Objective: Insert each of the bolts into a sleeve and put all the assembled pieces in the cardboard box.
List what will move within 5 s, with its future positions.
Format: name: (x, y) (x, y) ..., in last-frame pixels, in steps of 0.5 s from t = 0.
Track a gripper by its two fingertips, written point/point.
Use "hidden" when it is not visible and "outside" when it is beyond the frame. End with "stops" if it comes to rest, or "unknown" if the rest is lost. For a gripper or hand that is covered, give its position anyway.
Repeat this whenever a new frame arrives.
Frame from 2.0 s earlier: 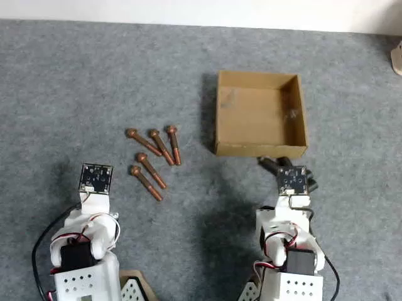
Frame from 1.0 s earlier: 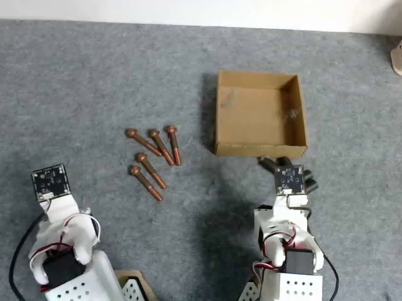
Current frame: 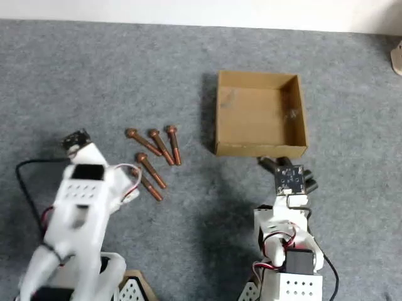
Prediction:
copper bolt: (146, 182) (146, 182) (145, 184) (145, 184) (145, 185) (144, 185) (144, 185) (144, 186) (141, 191) (138, 196) (139, 195)
left gripper: (109, 193)/(123, 184) (124, 184)/(141, 176) (131, 187)/(145, 179) (134, 187)/(146, 180) (137, 186)/(146, 180) (138, 186)/(146, 180) (138, 186)/(146, 180) (137, 187)/(146, 181) (134, 191)/(142, 185) (130, 195)/(139, 190) (130, 192)/(139, 187)
right gripper: (274, 203)/(279, 203) (274, 203)/(279, 203) (274, 203)/(279, 203) (276, 192)/(282, 193) (279, 181)/(285, 182) (281, 177)/(287, 177) (278, 180)/(286, 177) (271, 177)/(282, 170) (268, 174)/(278, 166) (265, 170)/(275, 163) (259, 167)/(268, 161)

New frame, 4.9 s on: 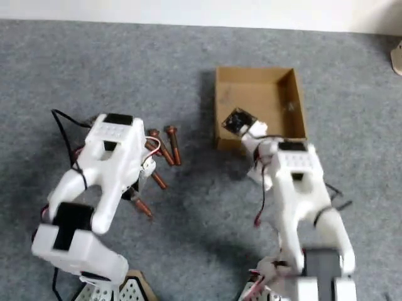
copper bolt: (136, 201) (149, 172) (162, 143) (170, 132) (188, 136) (197, 139) (194, 139) (200, 143) (200, 146) (198, 147) (196, 150)
black sleeve: hidden hidden (222, 175) (209, 170) (203, 167) (199, 171) (202, 167) (205, 164) stops
left gripper: (128, 199)/(136, 193) (139, 167)/(147, 162) (150, 135)/(158, 130) (160, 123)/(169, 119) (180, 128)/(190, 125) (190, 132)/(200, 129) (188, 131)/(198, 128) (193, 136)/(204, 133) (193, 139)/(204, 136) (192, 141)/(202, 138) (191, 144)/(201, 141)
right gripper: (263, 167)/(272, 160) (243, 170)/(254, 164) (224, 173)/(235, 167) (202, 168)/(214, 162) (195, 165)/(207, 158) (193, 170)/(203, 164) (196, 166)/(206, 160) (199, 161)/(209, 155) stops

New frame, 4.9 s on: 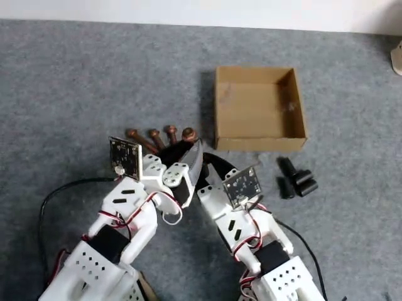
copper bolt: (196, 149) (198, 156) (211, 162) (227, 167) (228, 147) (225, 121) (223, 106) stops
black sleeve: (202, 163) (202, 165) (213, 169) (227, 172) hidden hidden hidden (223, 117) stops
left gripper: (190, 142)/(200, 140) (191, 151)/(202, 148) (166, 163)/(191, 157) (135, 176)/(177, 166) (129, 181)/(173, 171) (129, 183)/(172, 175) stops
right gripper: (196, 161)/(207, 154) (195, 159)/(206, 153) (206, 161)/(218, 155) (219, 162)/(234, 158) (222, 145)/(236, 142) (222, 124)/(235, 121) (229, 111)/(243, 108) (247, 110)/(265, 108) (274, 134)/(295, 136) (308, 176)/(332, 182) (297, 181)/(318, 194)

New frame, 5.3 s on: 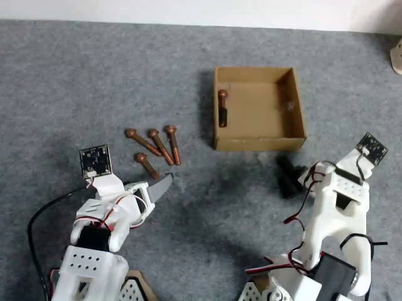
black sleeve: (286, 166) (284, 163) (280, 159) (279, 158) (277, 157) (277, 157) (277, 157) hidden (277, 157) stops
black sleeve: (300, 176) (298, 174) hidden hidden (290, 173) (289, 176) (289, 176) hidden (289, 176) stops
right gripper: (294, 179)/(313, 195) (292, 176)/(311, 193) (290, 171)/(307, 188) (289, 170)/(306, 187) (293, 173)/(310, 188) (299, 180)/(316, 190) (295, 171)/(313, 172) (254, 182)/(272, 175) (295, 176)/(313, 180) (300, 183)/(319, 189) (305, 190)/(324, 198)

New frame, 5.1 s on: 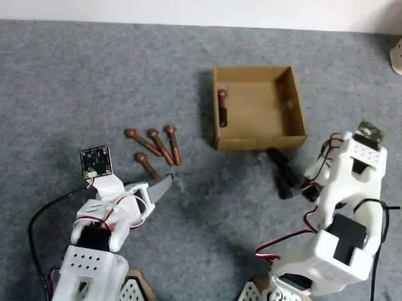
copper bolt: (151, 171) (151, 171) (151, 171) (151, 171) (151, 171) (151, 171) (144, 177) (144, 173) (144, 169) (143, 144) (156, 119)
black sleeve: hidden hidden hidden hidden hidden hidden hidden hidden (247, 189) (245, 175) (217, 179)
black sleeve: (283, 187) (283, 187) hidden hidden hidden hidden hidden hidden hidden hidden (269, 184)
left gripper: (129, 184)/(172, 174) (129, 184)/(172, 174) (128, 185)/(170, 172) (127, 186)/(168, 170) (129, 177)/(171, 160) (127, 176)/(160, 159) (129, 175)/(141, 167) (130, 168)/(140, 161) (131, 161)/(140, 154) (134, 135)/(144, 132) (150, 113)/(160, 112)
right gripper: (307, 191)/(325, 200) (304, 191)/(322, 201) (296, 195)/(315, 201) (286, 199)/(306, 201) (284, 202)/(296, 203) (283, 202)/(295, 203) (283, 202)/(295, 203) (261, 196)/(274, 196) (239, 190)/(254, 189) (237, 176)/(252, 175) (210, 181)/(224, 176)

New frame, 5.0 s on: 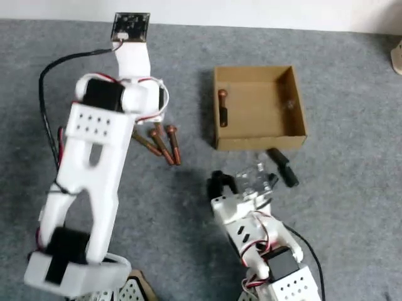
copper bolt: (156, 119) (190, 122) hidden (205, 149) (201, 146) (198, 142) (203, 144) (204, 148) (204, 150) hidden hidden
black sleeve: (217, 179) (210, 169) (209, 159) (210, 165) (210, 164) (210, 163) (210, 164) (210, 164) stops
left gripper: (150, 113)/(160, 112) (184, 119)/(195, 119) (202, 133)/(212, 135) (199, 142)/(209, 144) (195, 139)/(205, 141) (191, 136)/(202, 137) (197, 138)/(208, 140) (198, 141)/(209, 143) (199, 149)/(213, 152) (195, 157)/(230, 162) (186, 155)/(246, 161)
right gripper: (210, 181)/(224, 176) (202, 170)/(215, 164) (202, 160)/(215, 152) (203, 164)/(217, 157) stops

